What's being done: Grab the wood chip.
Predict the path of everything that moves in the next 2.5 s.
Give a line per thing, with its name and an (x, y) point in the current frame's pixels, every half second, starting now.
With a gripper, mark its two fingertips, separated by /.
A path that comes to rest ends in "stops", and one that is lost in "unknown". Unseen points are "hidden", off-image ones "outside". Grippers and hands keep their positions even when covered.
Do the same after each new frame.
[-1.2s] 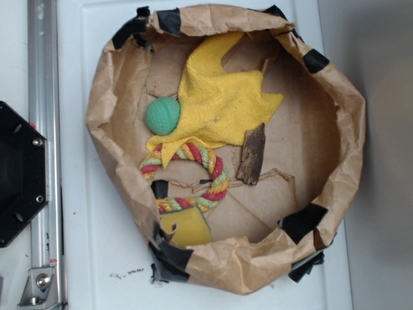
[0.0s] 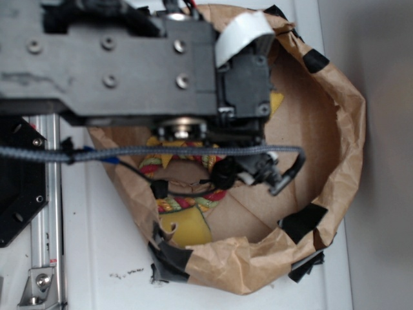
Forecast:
black robot gripper: (212, 124)/(259, 111) (226, 143)/(268, 125) (242, 158)/(280, 137) (259, 168)/(296, 147) (252, 164)/(281, 150) (243, 158)/(263, 151)

